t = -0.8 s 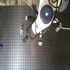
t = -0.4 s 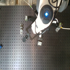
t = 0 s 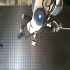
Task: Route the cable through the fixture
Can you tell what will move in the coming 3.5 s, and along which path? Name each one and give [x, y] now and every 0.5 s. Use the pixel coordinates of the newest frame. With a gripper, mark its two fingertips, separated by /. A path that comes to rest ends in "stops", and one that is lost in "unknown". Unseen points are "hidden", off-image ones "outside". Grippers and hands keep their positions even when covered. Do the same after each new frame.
white cable with colored tape marks: [42, 25] [42, 26] [43, 24] [42, 24] [42, 25] [41, 26] [41, 26] [41, 27]
robot's right gripper: [38, 26]/[38, 26] [38, 27]/[38, 26] [38, 26]/[38, 26] [37, 26]/[37, 25] [36, 26]/[37, 25] [36, 26]/[37, 25] [36, 25]/[37, 25] [36, 24]/[37, 24]

